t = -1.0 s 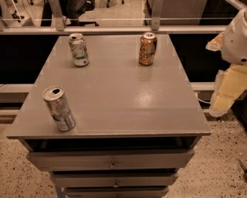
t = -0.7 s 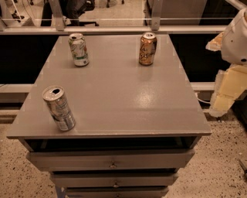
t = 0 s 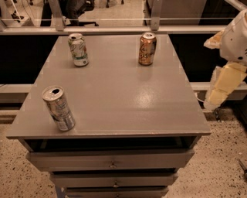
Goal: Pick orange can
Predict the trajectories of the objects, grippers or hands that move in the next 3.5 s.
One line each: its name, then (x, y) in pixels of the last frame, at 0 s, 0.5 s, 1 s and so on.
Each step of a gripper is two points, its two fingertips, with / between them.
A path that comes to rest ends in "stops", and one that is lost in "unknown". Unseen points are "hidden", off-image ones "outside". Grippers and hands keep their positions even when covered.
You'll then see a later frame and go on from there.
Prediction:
orange can: (148, 49) (148, 49) (148, 49) (148, 49) (148, 49) (147, 49) (147, 46) (147, 43)
robot gripper: (208, 107)/(205, 44) (187, 90)/(194, 39) (167, 72)/(183, 34) (154, 65)/(171, 35) (142, 60)/(156, 37) (135, 55)/(146, 41) (134, 49)/(143, 40) (135, 46)/(144, 38)

